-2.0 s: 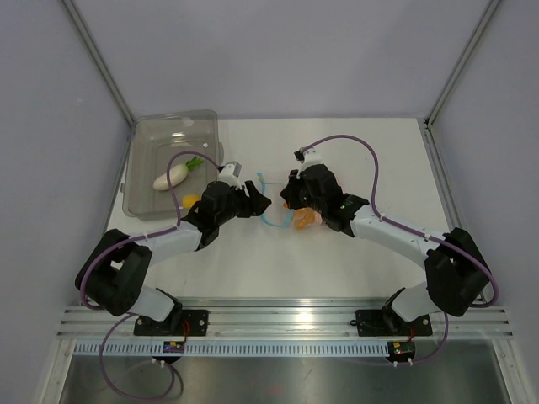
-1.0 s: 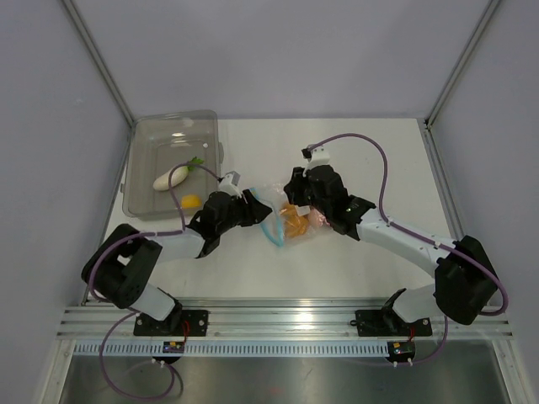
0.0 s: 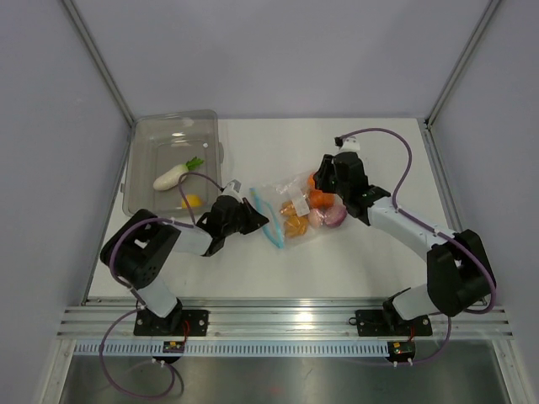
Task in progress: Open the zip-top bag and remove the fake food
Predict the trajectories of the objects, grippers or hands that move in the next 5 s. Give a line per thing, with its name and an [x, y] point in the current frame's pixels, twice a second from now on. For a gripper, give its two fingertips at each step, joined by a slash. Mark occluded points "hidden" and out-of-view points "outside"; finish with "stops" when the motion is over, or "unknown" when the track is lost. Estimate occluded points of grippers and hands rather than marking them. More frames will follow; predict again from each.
yellow-orange fake ginger: [294, 220] [294, 220] [294, 220] [295, 218] [294, 216] [291, 215] [288, 215] [291, 215] [290, 214] [288, 213] [286, 210]
red-orange fake pumpkin: [321, 199] [321, 198] [322, 197] [320, 198] [318, 199] [318, 201] [318, 202] [321, 201] [319, 203] [315, 206] [313, 208]
robot's left gripper: [268, 219]/[268, 219] [277, 217]/[281, 215] [279, 217]/[287, 213] [284, 217]/[293, 214] [289, 213]/[293, 212] [286, 212]/[289, 211] [281, 207]/[283, 207] [275, 210]/[284, 207] [276, 212]/[287, 208] [281, 208]/[293, 204] [285, 205]/[288, 204]
robot's right gripper: [314, 176]/[322, 177] [326, 178]/[332, 180] [328, 184]/[333, 186] [323, 187]/[328, 189] [321, 189]/[326, 190] [320, 184]/[331, 189] [308, 183]/[328, 186] [317, 188]/[324, 189] [315, 189]/[322, 189] [308, 193]/[314, 194] [305, 195]/[310, 195]

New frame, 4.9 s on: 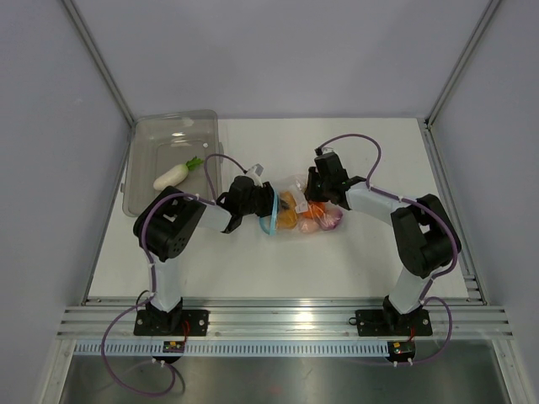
yellow-orange fake ginger: [286, 210] [284, 209] [280, 209] [261, 199] [234, 184] [200, 193] [195, 188] [200, 180] [195, 180] stops
fake orange: [317, 189] [317, 189] [331, 184] [336, 184] [336, 184] [335, 184] [335, 184] [335, 185] [335, 186] [335, 185] [333, 181]
white radish with green leaves: [175, 175] [175, 175] [175, 175] [175, 175] [175, 175] [175, 175] [171, 170] [165, 168] [155, 168] stops
robot's left gripper: [284, 207]/[288, 206] [283, 205]/[285, 204] [277, 206]/[279, 205] [256, 196]/[258, 195] [227, 180]/[229, 179] [188, 190]/[189, 188] [177, 197]/[182, 182] [208, 190]/[216, 184] [242, 196]/[250, 192] [251, 203]/[258, 200] [261, 210]/[267, 207]
robot's right gripper: [305, 195]/[310, 195] [308, 193]/[312, 194] [327, 189]/[330, 190] [330, 189]/[333, 190] [330, 188]/[332, 189] [329, 189]/[331, 189] [328, 187]/[330, 188] [325, 187]/[329, 188] [323, 185]/[335, 189] [335, 178]/[358, 186] [337, 178]/[350, 184]

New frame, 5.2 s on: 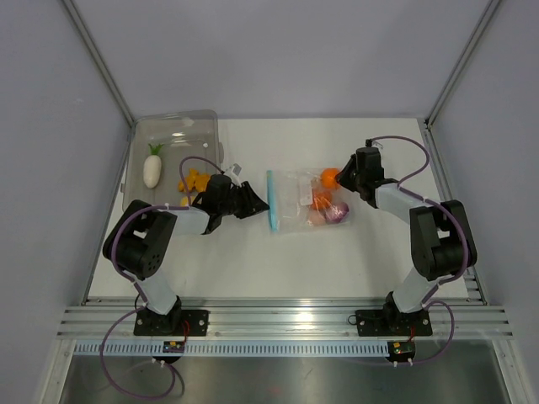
clear zip-top bag with blue seal: [309, 199] [299, 203] [295, 206] [298, 206] [297, 207] [297, 207] [297, 207] [297, 204] [296, 200] stops
red-orange fake pumpkin: [320, 199] [306, 206] [298, 211] [299, 209] [301, 209] [301, 209] [301, 209] [299, 207] [295, 205] stops
fake orange: [331, 178] [314, 186] [307, 190] [311, 187] stops
purple fake onion: [337, 212] [324, 216] [320, 218] [324, 218] [323, 218] [323, 218] [323, 218] [322, 217] [319, 216] stops
pinkish fake egg: [316, 218] [305, 224] [300, 229] [304, 228] [304, 227] [304, 227] [304, 227] [302, 226] [298, 224] stops
yellow fake lemon: [190, 202] [190, 202] [190, 202] [190, 202] [184, 203] [177, 205] stops
robot's left gripper: [263, 209]/[268, 206] [266, 206]/[271, 204] [270, 206]/[276, 203] [268, 211]/[275, 206] [252, 216]/[259, 209] [247, 209]/[259, 200] [265, 206]/[271, 203] [270, 201]/[270, 201] [263, 190]/[263, 190] [264, 193]/[264, 193] [264, 196]/[264, 196]
robot's right gripper: [337, 178]/[340, 179] [326, 184]/[326, 184] [322, 185]/[322, 185] [325, 184]/[332, 187] [323, 182]/[335, 187] [321, 185]/[335, 189] [321, 189]/[327, 191] [325, 189]/[325, 189] [332, 178]/[332, 178] [312, 181]/[335, 183] [317, 191]/[338, 196]

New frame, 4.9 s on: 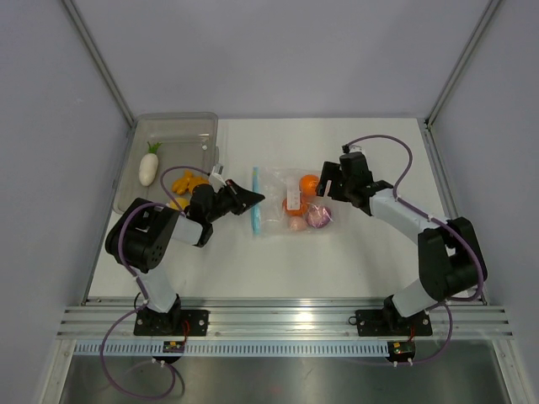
red-orange fake pumpkin: [295, 205] [286, 205] [278, 205] [275, 207] [275, 210] [278, 209] [279, 208] [279, 208] [280, 212] [281, 216] [281, 218]
fake orange: [310, 185] [304, 188] [299, 191] [297, 197] [300, 199] [302, 197] [304, 197] [304, 197] [302, 199] stops
purple fake onion: [318, 216] [313, 215] [308, 214] [311, 213] [321, 211] [323, 210] stops
robot's left gripper: [264, 196]/[264, 196] [264, 196]/[264, 196] [264, 196]/[264, 196] [264, 194]/[264, 194] [261, 195]/[266, 191] [250, 194]/[256, 189] [251, 198]/[253, 196] [258, 199]/[264, 195] [265, 211]/[274, 204] [264, 214]/[279, 206] [269, 220]/[285, 212]
robot's right gripper: [316, 190]/[338, 194] [321, 195]/[321, 195] [314, 187]/[314, 187] [323, 188]/[323, 188] stops

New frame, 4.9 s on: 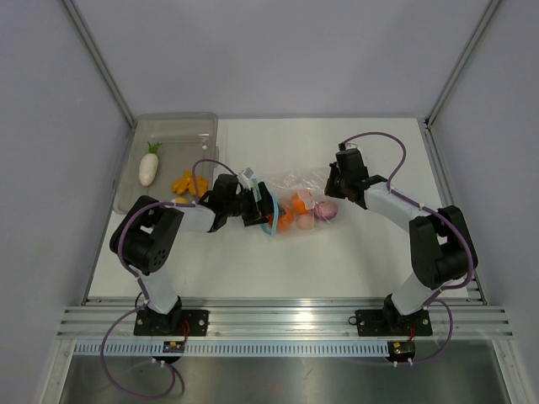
clear zip-top bag with blue seal: [301, 201] [302, 201] [303, 201] [307, 200] [314, 199] [314, 199] [313, 199] stops
red-orange fake pumpkin: [281, 218] [283, 220] [285, 220] [283, 217] [275, 210] [254, 200] [224, 189] [199, 187] [196, 194] [192, 199] [191, 199]
fake orange: [302, 202] [302, 203] [303, 203] [308, 202] [317, 199] [317, 199] stops
purple fake onion: [326, 210] [326, 210] [327, 210] [332, 211] [340, 212] [338, 212] [337, 212] [335, 211] stops
pinkish fake egg: [306, 221] [306, 222] [307, 221] [311, 220] stops
robot's left gripper: [268, 219]/[284, 211] [274, 221]/[290, 214] [279, 219]/[294, 214] [278, 219]/[293, 213] [267, 209]/[282, 203] [245, 201]/[264, 196] [214, 193]/[232, 184] [182, 191]/[197, 178] [181, 203]/[194, 186] [176, 200]/[190, 181] [192, 198]/[204, 186]
robot's right gripper: [327, 190]/[327, 190] [325, 190]/[325, 190] [325, 190]/[325, 190] [330, 190]/[330, 190] [341, 190]/[341, 190] [341, 190]/[341, 190] [340, 190]/[340, 190] [338, 188]/[338, 188] stops

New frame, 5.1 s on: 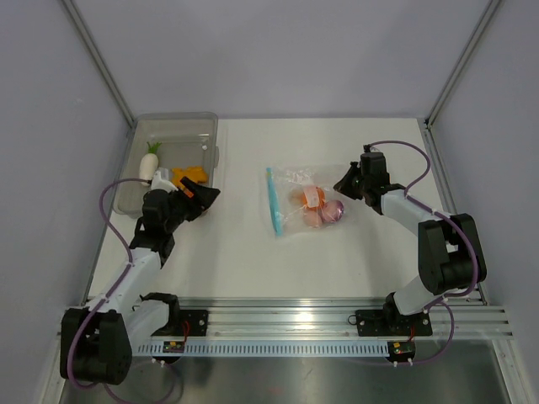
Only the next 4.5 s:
robot's left gripper: [205, 201]/[218, 190] [241, 206]/[250, 202] [264, 211]/[270, 209] [274, 212]/[279, 209] [274, 213]/[283, 207] [278, 206]/[288, 200] [281, 207]/[289, 202] [284, 209]/[293, 204] [288, 208]/[292, 205] [289, 208]/[290, 207]

